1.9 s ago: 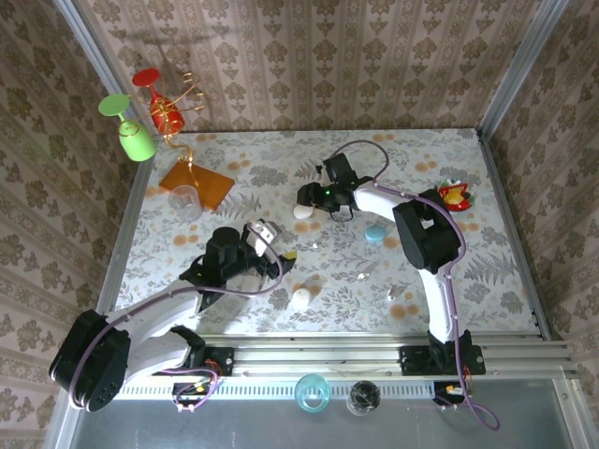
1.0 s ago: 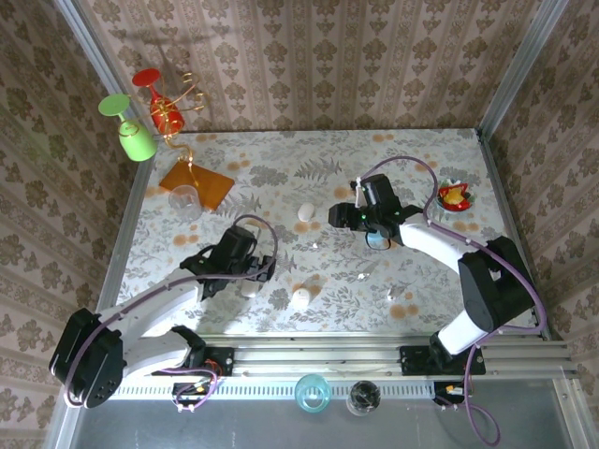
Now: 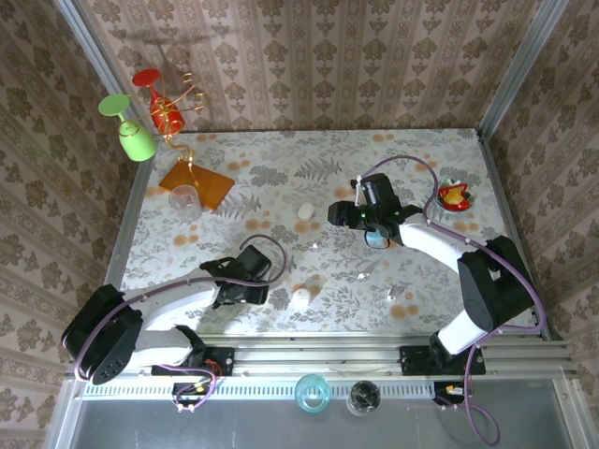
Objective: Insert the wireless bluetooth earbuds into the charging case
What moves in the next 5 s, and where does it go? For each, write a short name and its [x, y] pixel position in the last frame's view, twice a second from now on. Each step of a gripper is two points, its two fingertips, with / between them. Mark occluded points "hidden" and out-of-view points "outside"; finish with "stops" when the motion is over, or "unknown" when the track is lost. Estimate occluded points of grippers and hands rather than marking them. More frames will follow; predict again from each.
white rectangular charging case: hidden hidden [291, 232] [305, 239] [322, 249] [321, 251] [325, 238] [323, 239] [320, 240] [317, 240] [310, 239]
robot's left gripper: [241, 287]/[259, 291] [245, 286]/[259, 289] [266, 257]/[277, 264] [303, 249]/[309, 261] [319, 247]/[321, 261] [318, 249]/[320, 264] [307, 233]/[318, 265] [312, 236]/[316, 256] [317, 239]/[317, 254] [316, 243]/[316, 248] [312, 242]/[313, 248]
robot's right gripper: [330, 214]/[347, 216] [331, 212]/[347, 215] [343, 208]/[358, 210] [349, 226]/[364, 226] [333, 248]/[345, 247] [325, 252]/[329, 252] [335, 237]/[338, 235] [334, 231]/[335, 228] [327, 236]/[328, 233] [325, 241]/[326, 234] [323, 220]/[334, 207]

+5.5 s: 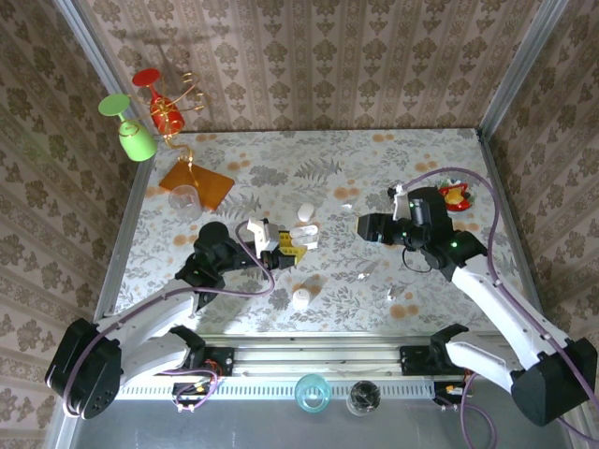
white earbud: [363, 275] [363, 275] [363, 275] [361, 280] [359, 280] hidden hidden [328, 231] [315, 236] hidden hidden
robot's right gripper: [359, 222]/[377, 223] [349, 261]/[369, 261] [349, 269]/[365, 269] [352, 277]/[366, 277] [352, 276]/[365, 271] [355, 282]/[365, 277] [355, 275]/[360, 273] [340, 231]/[345, 229] [316, 238]/[320, 235] [301, 239]/[304, 235] [295, 242]/[298, 238]

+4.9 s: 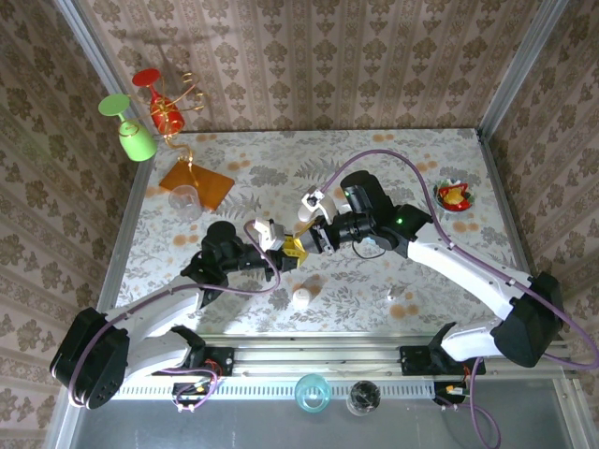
white earbud: [391, 295] [391, 295] [391, 295] [391, 295] [391, 295] [391, 295] [390, 295] [380, 293] [377, 291] stops
robot's right gripper: [295, 242]/[298, 238] [297, 241]/[303, 235] [299, 242]/[305, 234] [308, 235]/[315, 227] [352, 230]/[367, 225] [381, 276]/[405, 280] [375, 290]/[397, 295] [364, 291]/[384, 296] [358, 278]/[378, 282] [357, 283]/[378, 285] [361, 288]/[379, 290]

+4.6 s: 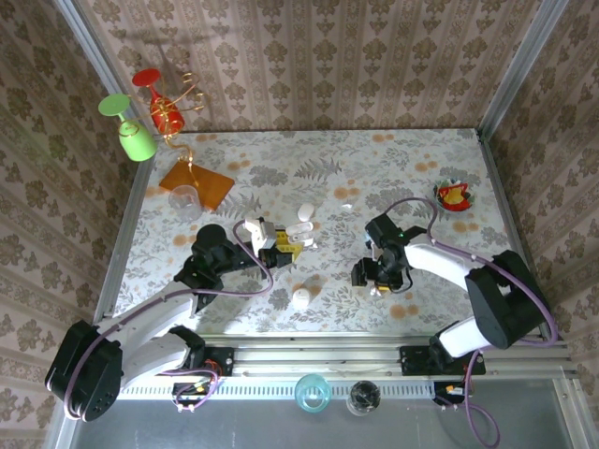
white rectangular charging case: [299, 234] [299, 234] [299, 235] [300, 234] [303, 234] [308, 231] stops
white earbud: [299, 238] [299, 238] [299, 238] [299, 239] [302, 237] [306, 234] stops
white earbud: [375, 291] [373, 295] [374, 296] [374, 297] hidden [363, 231] [342, 214] [325, 221] [320, 226] [318, 229] [318, 234]
robot's left gripper: [299, 240]/[301, 246] [299, 240]/[301, 246] [299, 241]/[301, 247] [300, 241]/[301, 247] [300, 242]/[302, 247] [307, 235]/[309, 241] [314, 236]/[315, 241] stops
robot's right gripper: [357, 284]/[378, 286] [363, 287]/[378, 289] [370, 290]/[380, 291] [372, 291]/[378, 292] [371, 273]/[377, 274] [367, 235]/[372, 234] [343, 213]/[348, 210] [323, 220]/[327, 216] [322, 222]/[325, 218] [318, 227]/[326, 218] [314, 206]/[326, 198]

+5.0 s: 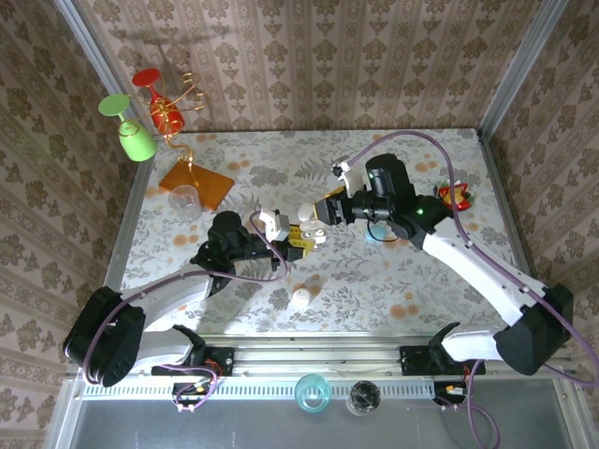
white rectangular charging case: [313, 232] [312, 238] [311, 238] [313, 242] [314, 241] [315, 239] [327, 227] [336, 225] [343, 230] stops
robot's left gripper: [312, 237]/[313, 243] [311, 241]/[312, 247] [308, 241]/[309, 247] [312, 246]/[312, 252] [313, 245]/[314, 250] [314, 243]/[314, 248] [310, 226]/[314, 254] [292, 222]/[308, 250] [285, 223]/[304, 247] [242, 215]/[270, 219] [210, 226]/[236, 218]
robot's right gripper: [314, 206]/[325, 199] [311, 225]/[320, 217] [321, 244]/[328, 228] [314, 245]/[317, 232] [316, 242]/[317, 236] [319, 244]/[321, 233] [324, 238]/[326, 234] [350, 221]/[354, 222] [345, 229]/[353, 232] [324, 242]/[340, 231] [301, 296]/[309, 273]

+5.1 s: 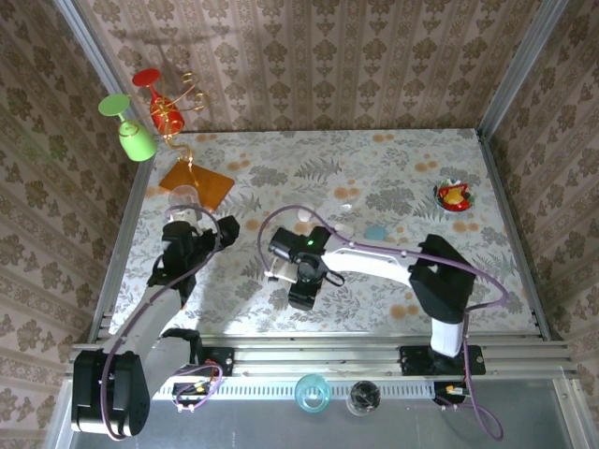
white round case: hidden hidden hidden hidden hidden hidden [335, 201] [333, 199] [324, 230] [320, 240] [318, 243]
robot's left gripper: [207, 229]/[233, 219] [207, 233]/[232, 221] [208, 232]/[233, 221] [228, 220]/[254, 218] [279, 212]/[303, 228] [312, 199]/[329, 214] [330, 194]/[341, 205] [332, 202]/[335, 206] [323, 230]/[324, 235] [323, 244]/[322, 249] [323, 236]/[322, 252]
robot's right gripper: [302, 301]/[308, 279] [301, 307]/[306, 287] [301, 296]/[306, 283] [314, 235]/[327, 234] [338, 206]/[344, 215] [339, 195]/[341, 205] [336, 194]/[337, 204] [343, 191]/[347, 204] [337, 224]/[348, 212] [321, 244]/[322, 238] [322, 243]/[323, 238]

